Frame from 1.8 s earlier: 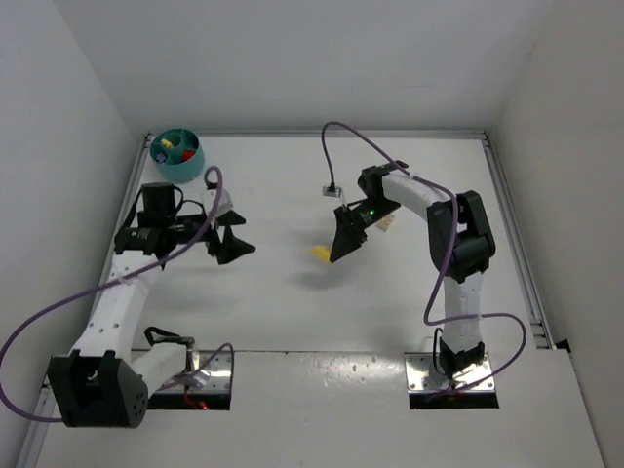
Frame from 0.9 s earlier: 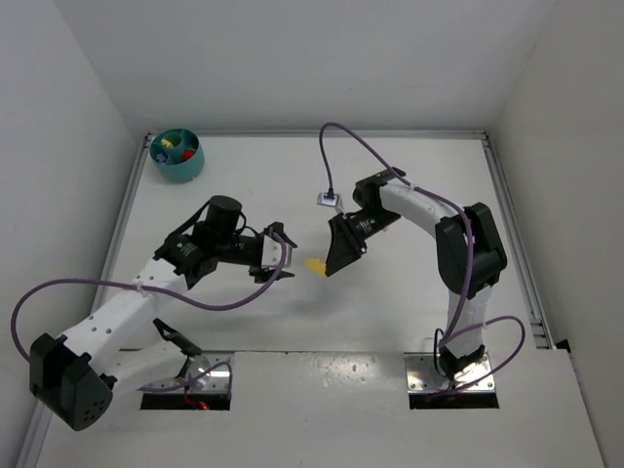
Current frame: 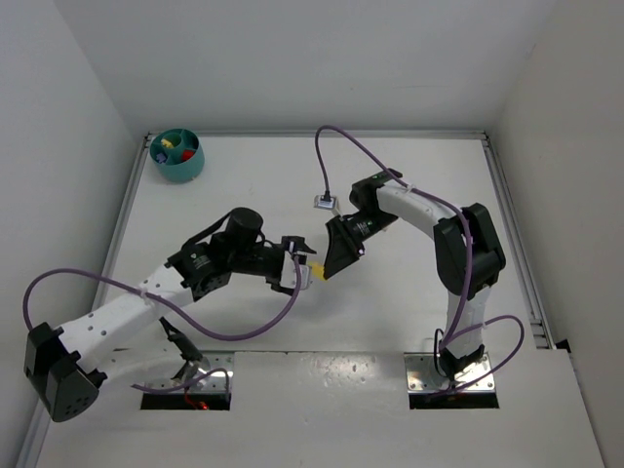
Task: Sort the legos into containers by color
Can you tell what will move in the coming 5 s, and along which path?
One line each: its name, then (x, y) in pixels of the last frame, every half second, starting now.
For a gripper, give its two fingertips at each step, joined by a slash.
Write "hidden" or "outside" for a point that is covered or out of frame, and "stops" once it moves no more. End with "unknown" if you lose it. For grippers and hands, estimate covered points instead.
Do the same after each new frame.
yellow lego brick: (316, 269) (316, 269) (317, 267) (317, 266) hidden hidden (206, 153) hidden (175, 138) stops
robot's left gripper: (316, 254)/(312, 281) (320, 256)/(315, 280) (324, 259)/(319, 278) (322, 260)/(318, 277) (320, 266)/(317, 275) (292, 244)/(293, 253) (197, 155)/(205, 157) (162, 113)/(169, 112) (163, 121)/(170, 119) stops
robot's right gripper: (325, 276)/(323, 276) (325, 276)/(324, 276) (323, 274)/(323, 274) (321, 273)/(322, 274) (321, 274)/(322, 274) (326, 241)/(328, 238) (334, 223)/(342, 218) stops

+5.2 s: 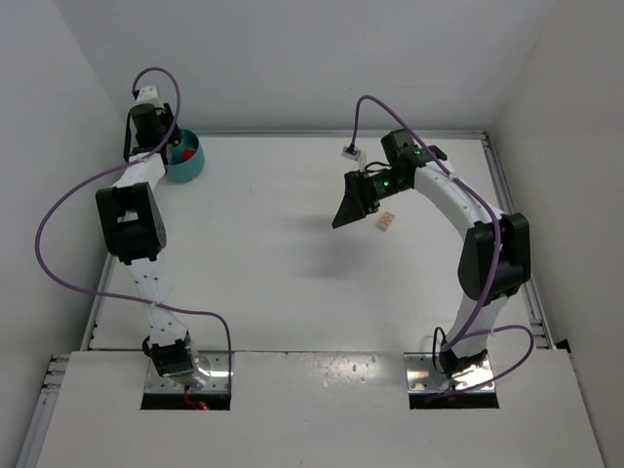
tan lego brick: (386, 221) (386, 221) (386, 221) (386, 221) (386, 221) (386, 221) (390, 224) (384, 224) (360, 223) (335, 233) (310, 242)
robot's left gripper: (160, 128)/(173, 126) (162, 132)/(180, 128) (174, 108)/(199, 117) (178, 150)/(204, 155) (181, 153)/(206, 157) (186, 159)/(210, 163) (187, 159)/(211, 163) (201, 179)/(222, 182) (246, 221)/(258, 220) (282, 244)/(294, 244) (288, 244)/(299, 243)
robot's right gripper: (333, 225)/(341, 221) (335, 232)/(344, 227) (368, 223)/(390, 216) (379, 227)/(404, 230) (380, 231)/(400, 236) (374, 224)/(396, 231) (380, 221)/(396, 227) (387, 234)/(396, 236) (348, 240)/(352, 237) (320, 254)/(322, 248) (308, 257)/(311, 250)

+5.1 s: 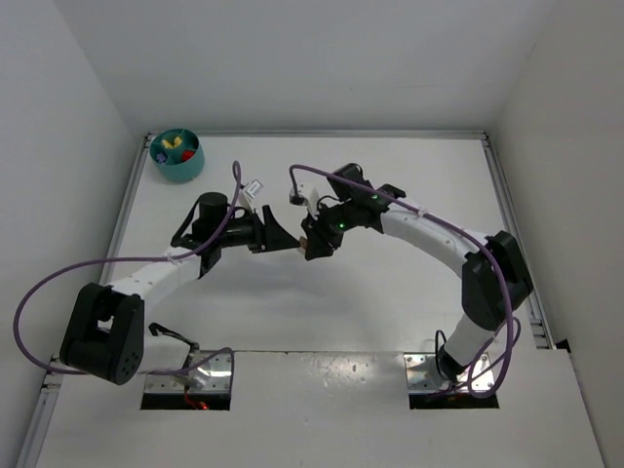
tan lego brick: (304, 244) (302, 243) (301, 243) (294, 241) (264, 224) (213, 182) (162, 139) (150, 129) (161, 131) (169, 129) hidden
robot's left gripper: (290, 244)/(300, 243) (293, 247)/(301, 246) (295, 247)/(301, 246) (296, 248)/(299, 247) (256, 223)/(260, 223) (152, 118)/(158, 116) (140, 135)/(144, 132) (141, 127)/(145, 124) (155, 132)/(158, 130) (158, 133)/(168, 127) (122, 95)/(152, 88)
robot's right gripper: (307, 255)/(309, 248) (303, 253)/(305, 245) (302, 256)/(305, 248) (302, 257)/(305, 248) (306, 237)/(315, 217) (318, 228)/(329, 209) (318, 233)/(329, 215) (316, 238)/(327, 222) (314, 239)/(325, 223) (314, 239)/(325, 223) (333, 219)/(350, 199)

